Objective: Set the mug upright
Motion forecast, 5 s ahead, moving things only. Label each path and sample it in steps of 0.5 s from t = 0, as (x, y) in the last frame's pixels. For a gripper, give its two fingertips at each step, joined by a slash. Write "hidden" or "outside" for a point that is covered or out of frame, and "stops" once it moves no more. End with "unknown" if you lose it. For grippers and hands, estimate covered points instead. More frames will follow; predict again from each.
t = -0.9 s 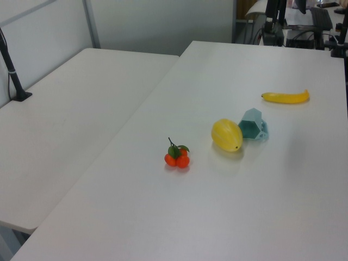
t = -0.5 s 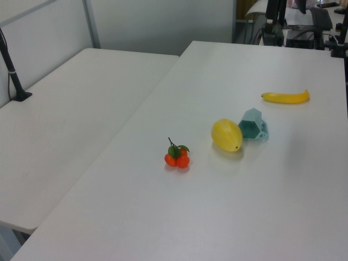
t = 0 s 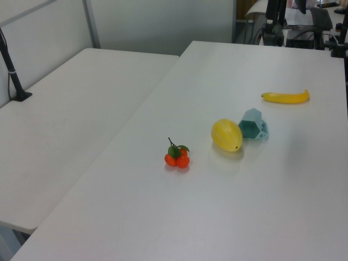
teal hexagonal mug: (253, 125) (253, 125) (253, 125) (253, 125) (253, 125) (253, 125) (253, 125) (253, 125) (254, 123) (255, 121) (257, 114)
gripper: (273, 25)/(268, 32) (275, 26)/(270, 32) (281, 29)/(275, 37) (277, 55)/(274, 71) (270, 86)/(265, 106) (262, 98)/(256, 119) (258, 107)/(252, 129) (257, 109)/(253, 131) (257, 110)/(255, 122) (256, 109)/(254, 115) (257, 109)/(256, 111)

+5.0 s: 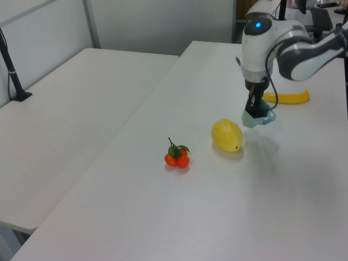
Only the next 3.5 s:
teal hexagonal mug: (257, 114) (266, 119) (269, 139) (266, 147) (263, 149) stops
gripper: (257, 108)/(257, 110) (267, 109)/(267, 110) (268, 138)/(268, 139) (262, 144)/(262, 145) (262, 139)/(262, 149) (257, 113)/(257, 126) (279, 44)/(272, 55) (285, 22)/(274, 29)

